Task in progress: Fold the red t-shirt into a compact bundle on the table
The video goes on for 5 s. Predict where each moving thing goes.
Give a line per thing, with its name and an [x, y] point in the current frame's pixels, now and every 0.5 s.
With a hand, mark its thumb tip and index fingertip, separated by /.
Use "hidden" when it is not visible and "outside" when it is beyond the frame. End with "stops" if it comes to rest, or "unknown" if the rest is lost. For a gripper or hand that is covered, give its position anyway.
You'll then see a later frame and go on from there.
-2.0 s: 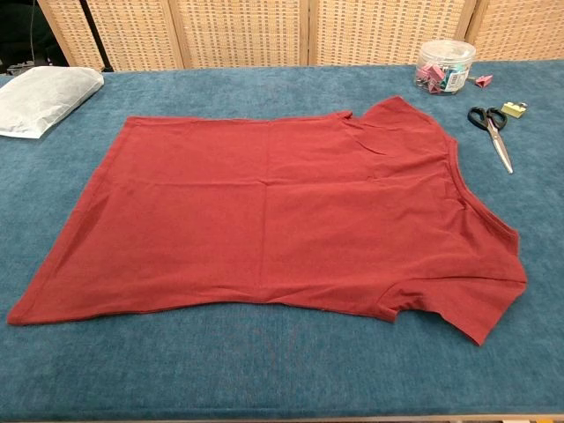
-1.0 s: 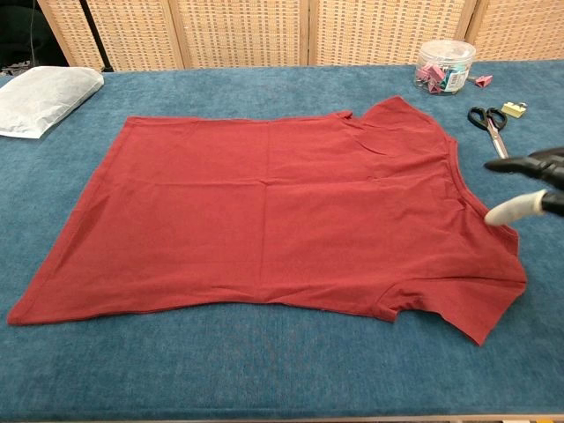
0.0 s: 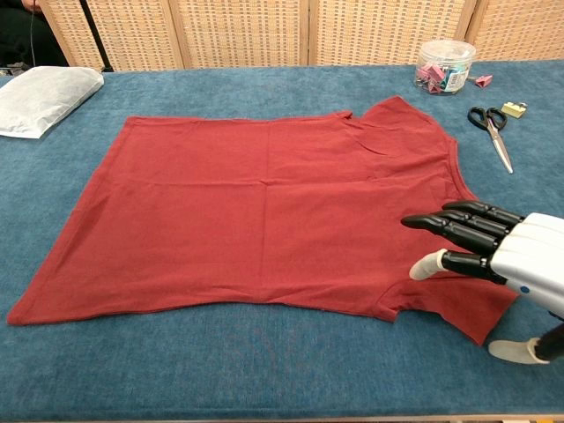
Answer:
left robot hand: outside outside outside outside [0, 295]/[4, 219] [3, 321]/[34, 247] [11, 325]/[48, 256] [25, 304]/[57, 253] [29, 296]/[51, 274] [30, 293]/[48, 278] [14, 304]/[36, 290]
right robot hand: [490, 348]/[412, 277] [465, 333]/[409, 277] [457, 286]/[436, 276] [459, 283]/[444, 280] [462, 277]/[448, 274] [465, 269]/[451, 267] [468, 263]/[455, 262] [472, 261]/[458, 260] [475, 258]/[461, 257] [477, 255]/[464, 254] [483, 280]/[468, 276]

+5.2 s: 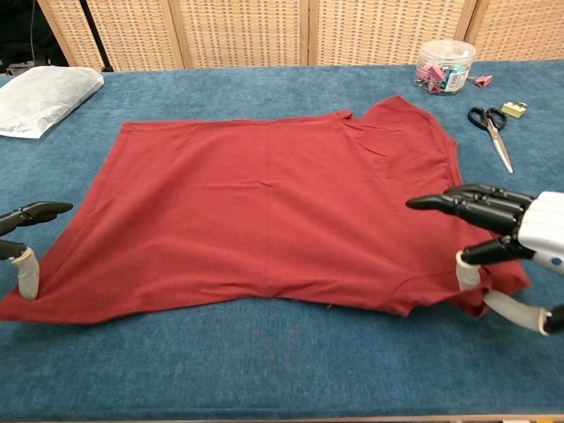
red t-shirt: [271, 215] [264, 258] [276, 301] [282, 308] [288, 294] [295, 265] [295, 249] [284, 231] [284, 219] [289, 215] [285, 218]
left robot hand: [4, 311]/[29, 298] [0, 366]/[0, 342] [0, 421]/[0, 413] [0, 421]/[0, 410] [0, 363]/[6, 338] [6, 235]/[24, 223] [39, 200]/[54, 194] [46, 189]/[59, 184] [59, 182]/[69, 176] [71, 179]/[80, 173] [80, 172]/[98, 148]
right robot hand: [486, 296]/[470, 290] [538, 378]/[516, 371] [562, 421]/[562, 421] [562, 421]/[562, 417] [551, 360]/[546, 346] [514, 223]/[499, 210] [459, 176]/[448, 161] [446, 148]/[436, 134] [448, 139]/[440, 125] [454, 139]/[447, 126] [461, 152]/[439, 109]

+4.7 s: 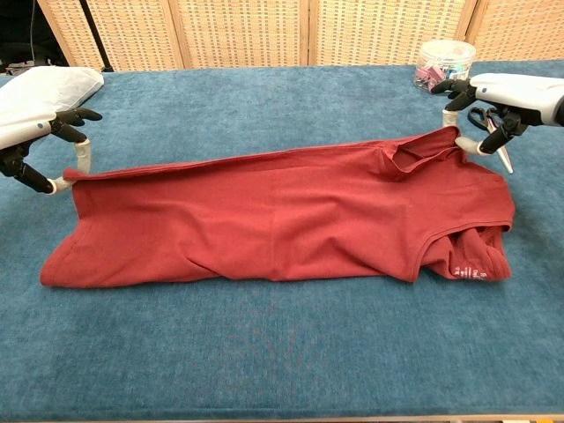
red t-shirt: [290, 214] [282, 221] [280, 222] [280, 222] [280, 222] [280, 222] [280, 222] [280, 222] [252, 213] [156, 199] [115, 192]
left robot hand: [75, 179]/[84, 173] [83, 168]/[107, 131] [82, 165]/[108, 116] [68, 171]/[95, 126] [79, 182]/[105, 147] [94, 194]/[115, 166] [99, 203]/[114, 179] [102, 200]/[103, 186] [57, 178]/[58, 167] outside outside
right robot hand: [456, 140]/[449, 128] [464, 161]/[433, 96] [502, 143]/[462, 49] outside outside outside outside outside outside outside outside

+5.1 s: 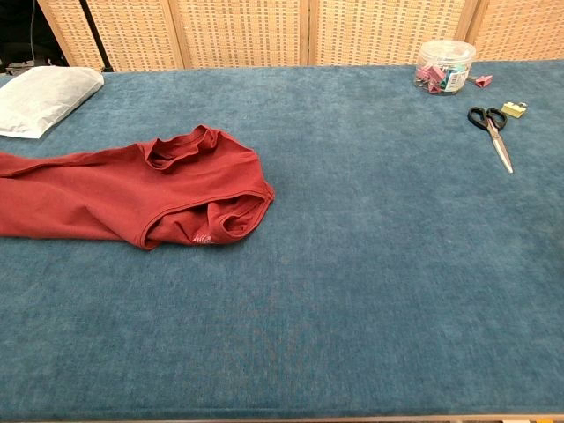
red t-shirt: [110, 191] [127, 188] [137, 185] [143, 187] [148, 188] [155, 189] stops
left robot hand: outside [2, 119]/[13, 93] [100, 109]/[108, 85] [155, 123]/[163, 100] [184, 139]/[191, 117] [205, 150]/[210, 130] [202, 124]/[215, 52] [155, 181]/[181, 121] [150, 219]/[176, 182] [159, 213]/[172, 201] [160, 192]/[168, 185]

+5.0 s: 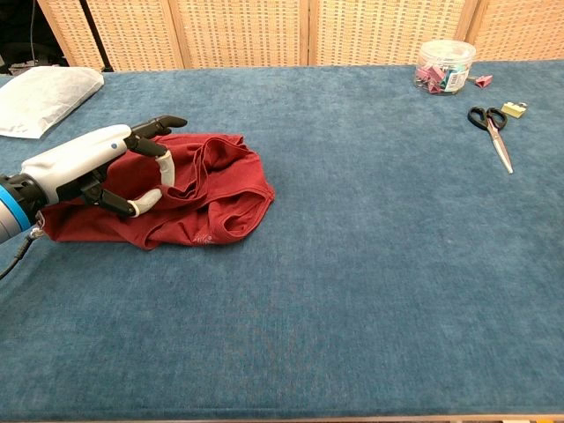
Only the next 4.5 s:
left robot hand: [160, 192]/[168, 185] [185, 185]/[193, 175] [210, 200]/[218, 190] [221, 222]/[246, 171] [188, 165]/[205, 68] [182, 170]/[190, 73] [193, 210]/[197, 122] [190, 213]/[197, 131] [182, 176]/[186, 78] [69, 119]/[62, 14]

